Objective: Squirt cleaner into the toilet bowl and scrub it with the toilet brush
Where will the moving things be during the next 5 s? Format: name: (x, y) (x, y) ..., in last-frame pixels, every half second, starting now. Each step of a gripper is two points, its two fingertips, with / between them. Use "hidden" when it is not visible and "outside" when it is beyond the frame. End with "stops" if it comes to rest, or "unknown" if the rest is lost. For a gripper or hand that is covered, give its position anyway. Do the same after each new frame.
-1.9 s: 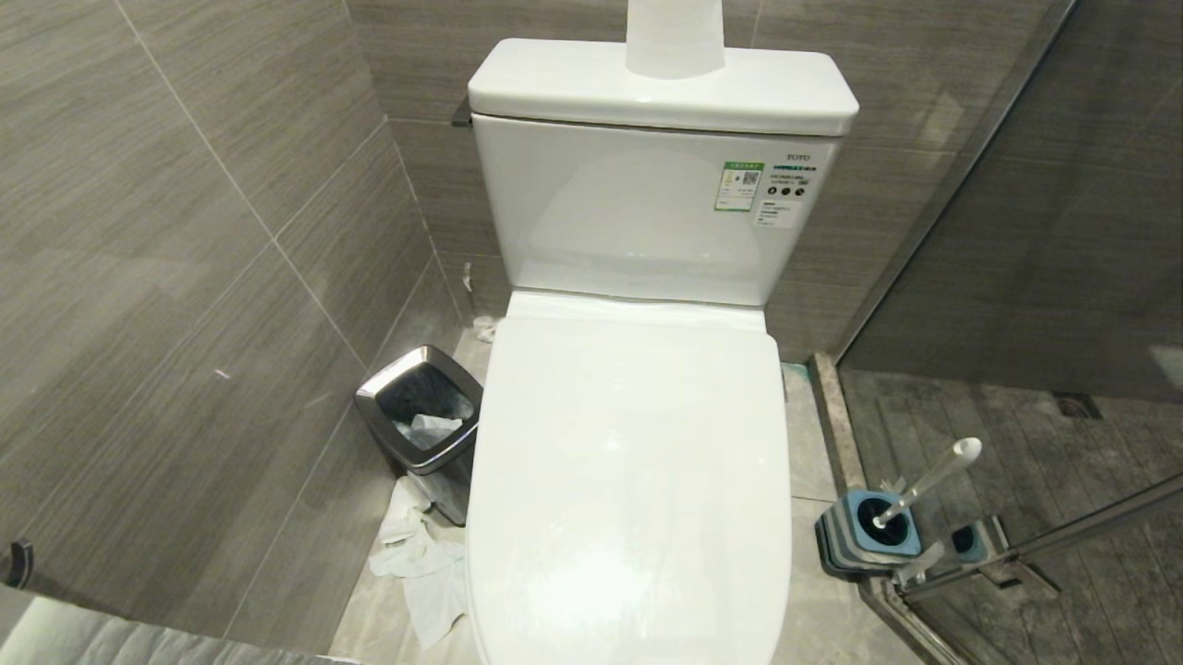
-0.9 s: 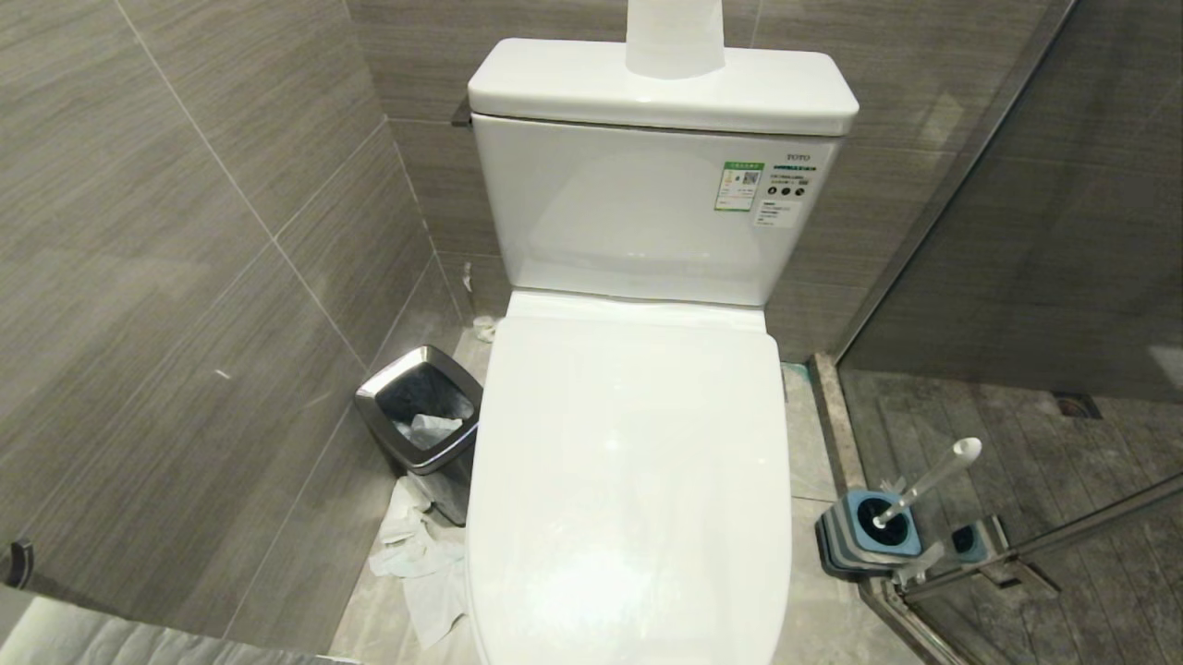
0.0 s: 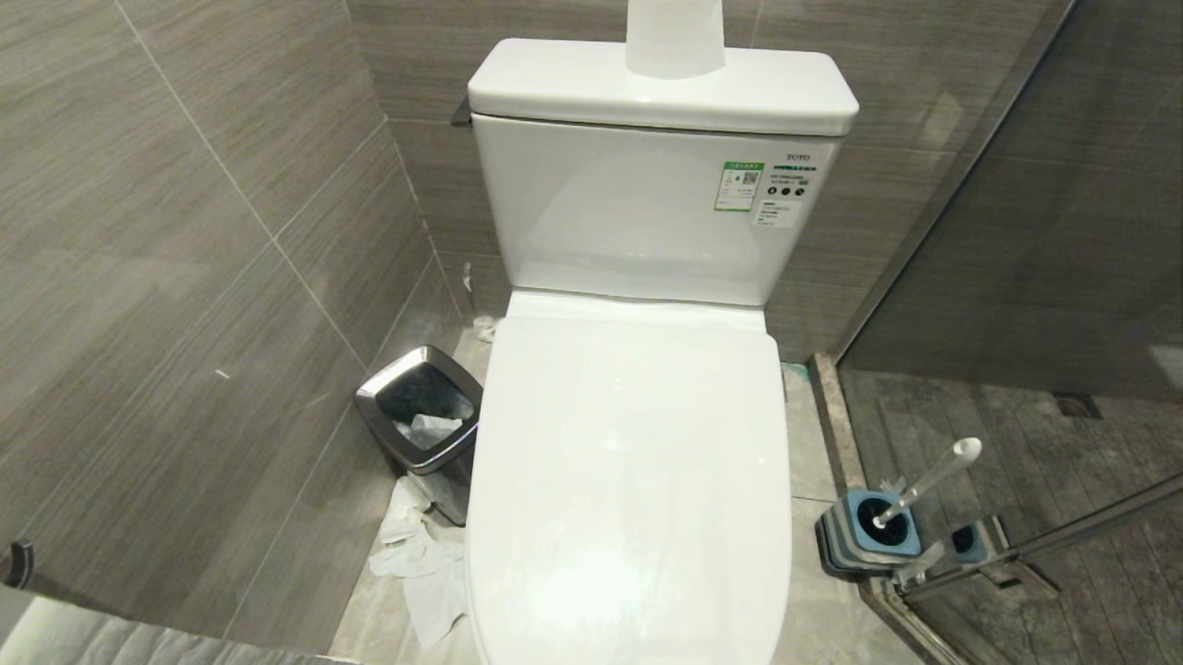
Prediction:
robot's left gripper: outside outside outside outside (150, 297)/(153, 297) (323, 280)/(325, 280) (391, 300)/(392, 300) (402, 332)/(403, 332) (385, 404)/(385, 403) (400, 452)/(400, 451) (436, 470)/(436, 470)

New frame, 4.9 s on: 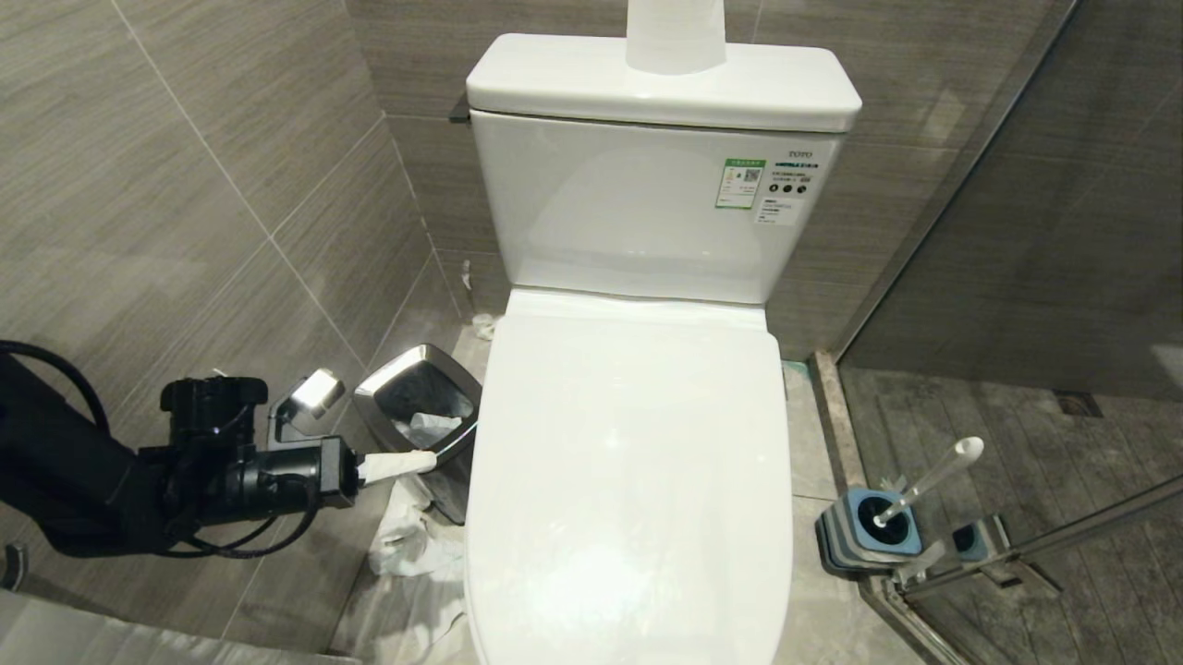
robot's left gripper: (431, 464)/(431, 464) (433, 488)/(433, 488) (432, 472)/(432, 471) (432, 475)/(432, 475) (431, 482)/(431, 482) (426, 530)/(426, 529) (433, 542)/(433, 538) (454, 559)/(461, 561) (467, 566)/(481, 572) (486, 577)/(503, 589) (500, 596)/(503, 611)

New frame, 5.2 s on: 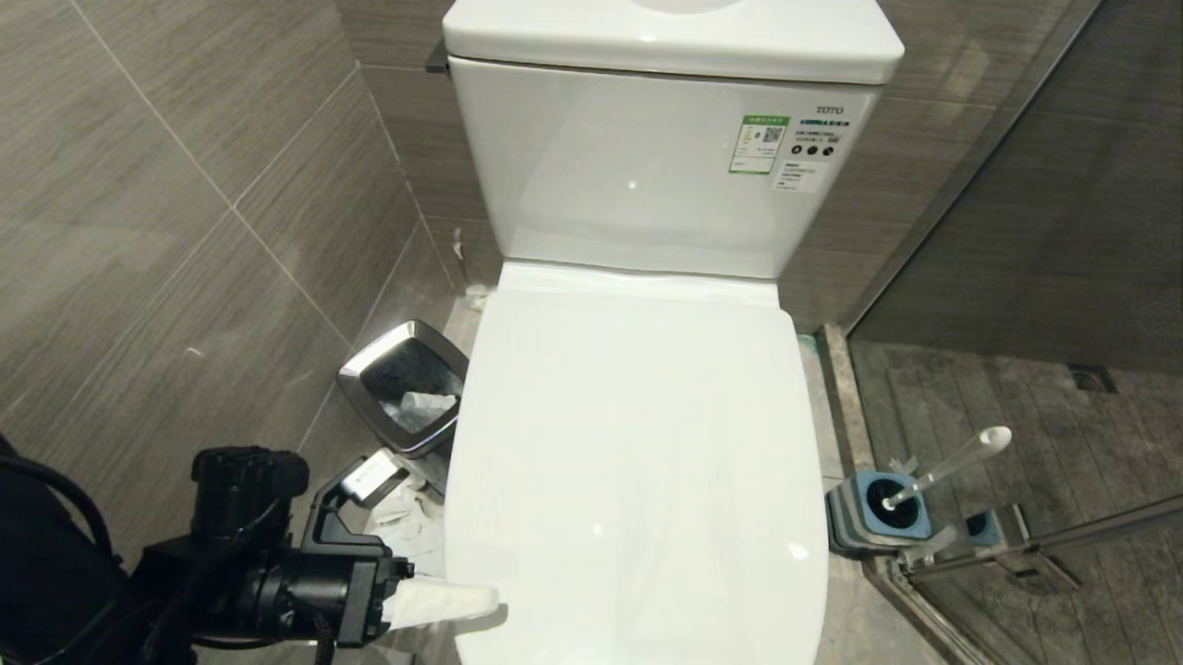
white toilet lid and seat: (636, 490) (644, 490) (654, 486) (662, 475) (671, 419) (677, 333) (683, 235) (686, 183) (684, 155) stops
robot's left gripper: (499, 591)/(499, 606) (498, 550)/(489, 544) (499, 507)/(474, 469) (512, 496)/(445, 426) (536, 447)/(477, 365) (555, 365)/(510, 259) (547, 281)/(485, 121) (537, 194)/outside (554, 142)/outside (521, 114)/outside (510, 124)/(469, 38)

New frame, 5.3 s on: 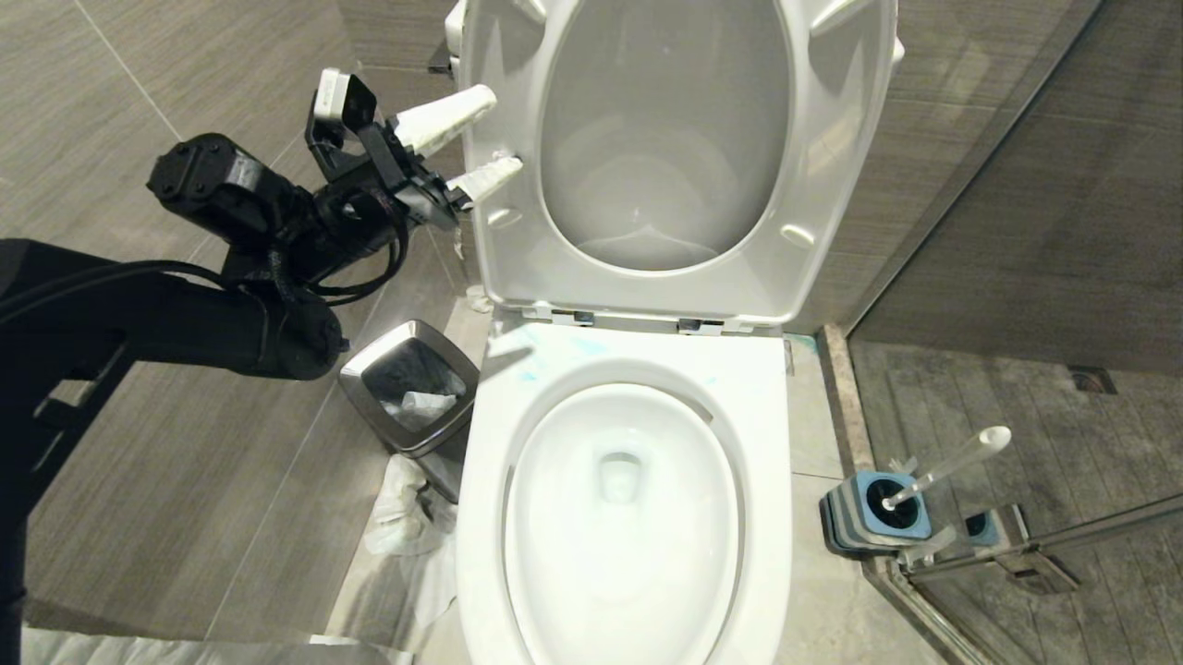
robot's left gripper: (521, 157)/(496, 95) (529, 183)/(511, 132) (535, 201)/(528, 169) (539, 211)/(534, 185) (531, 173)/(506, 109) (524, 88)/outside (498, 118)/outside (434, 117)/outside (474, 236)/(463, 16) (393, 223)/(487, 195) (287, 116)/(409, 107)

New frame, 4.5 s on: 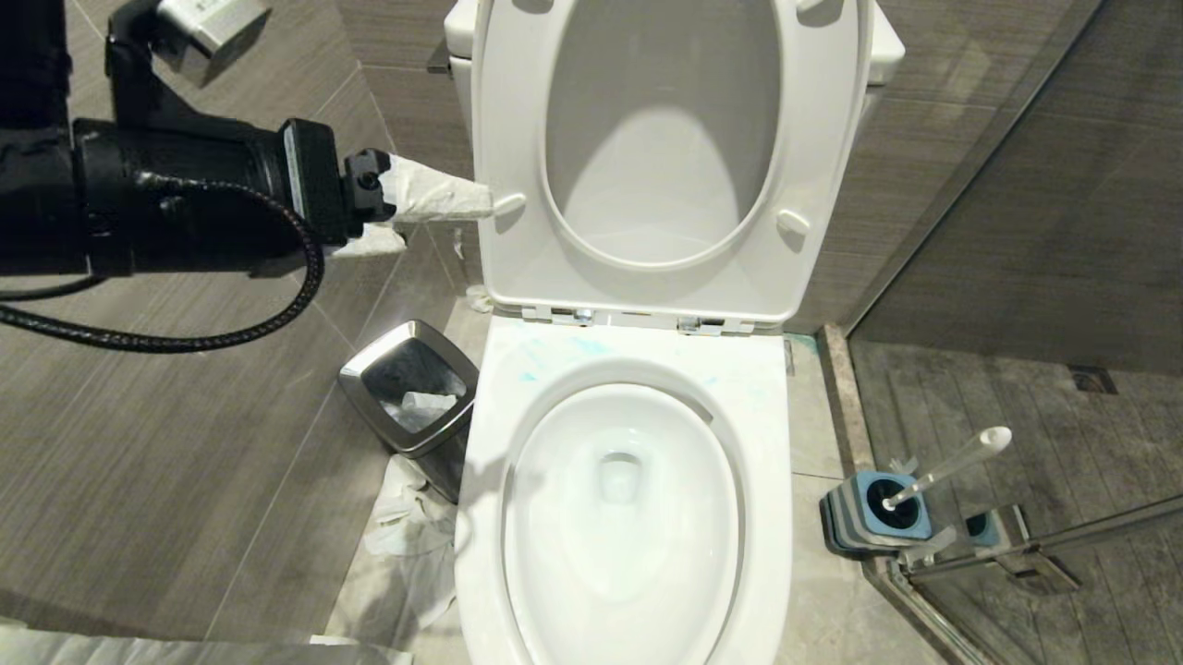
robot's left gripper: (399, 232)/(491, 196) (295, 121)/(416, 113) (175, 58)/(280, 37) (75, 7)/(77, 6) outside outside outside outside outside outside outside

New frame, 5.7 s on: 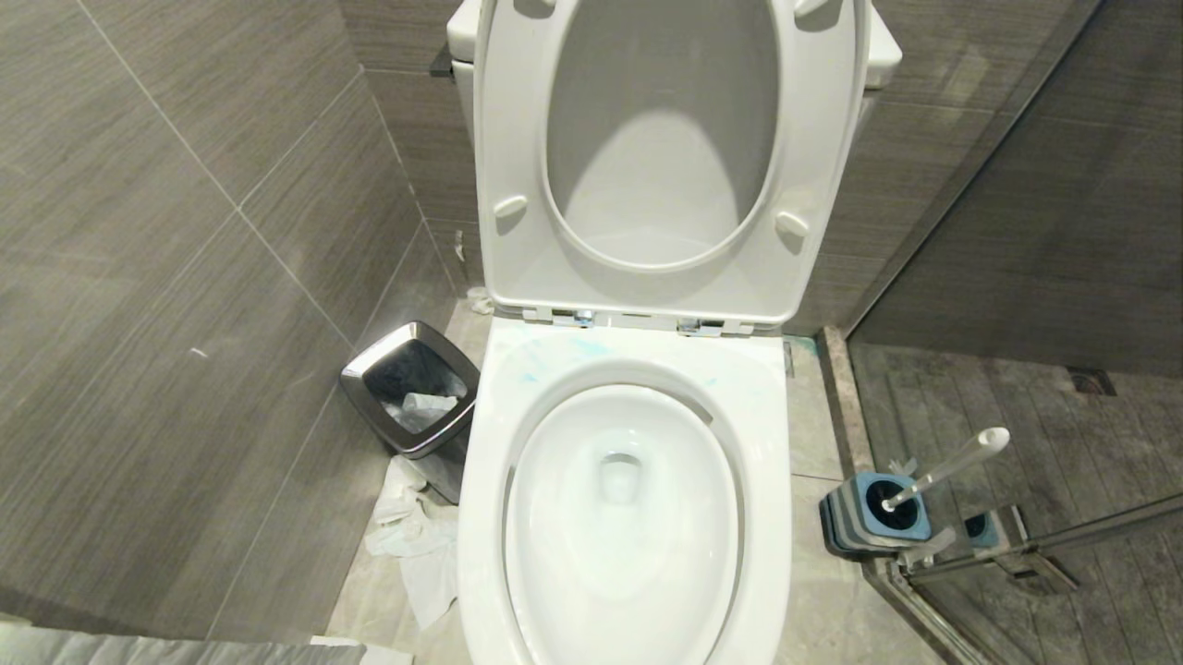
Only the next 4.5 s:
white toilet lid and seat: (667, 153) (667, 153) (667, 153) (668, 150) (671, 141) (678, 128) (690, 113) (705, 98) (718, 88) (721, 85)

